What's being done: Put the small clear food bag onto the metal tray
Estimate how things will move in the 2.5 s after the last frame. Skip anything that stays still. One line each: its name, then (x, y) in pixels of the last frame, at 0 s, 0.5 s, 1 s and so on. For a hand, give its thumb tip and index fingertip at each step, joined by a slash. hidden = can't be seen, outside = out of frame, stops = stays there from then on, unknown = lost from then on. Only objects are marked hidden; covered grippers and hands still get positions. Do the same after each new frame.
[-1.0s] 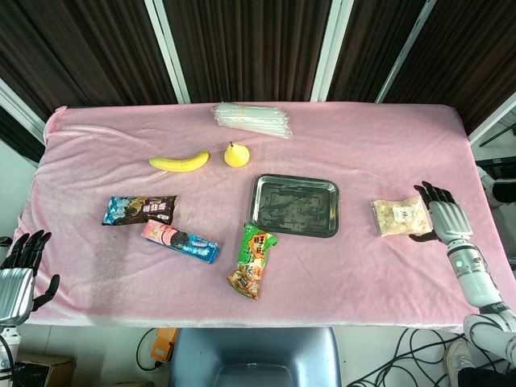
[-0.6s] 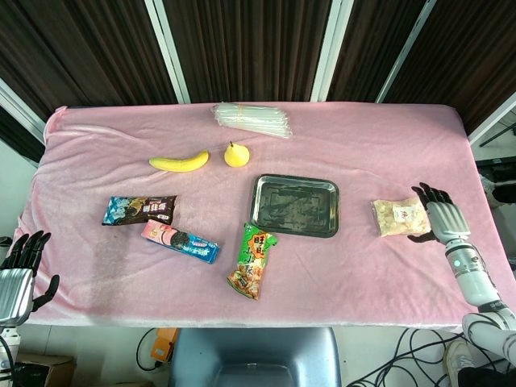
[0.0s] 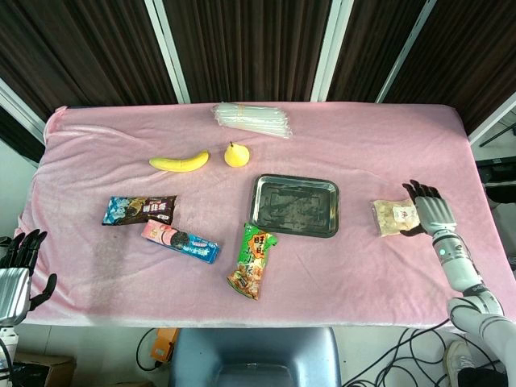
small clear food bag: (402, 217) (401, 216) (398, 210) (349, 195) (311, 213) (311, 213)
right robot hand: (401, 231)/(403, 185) (388, 232)/(387, 198) (388, 212)/(396, 198) (347, 197)/(352, 174) (338, 207)/(341, 153) (386, 234)/(395, 179)

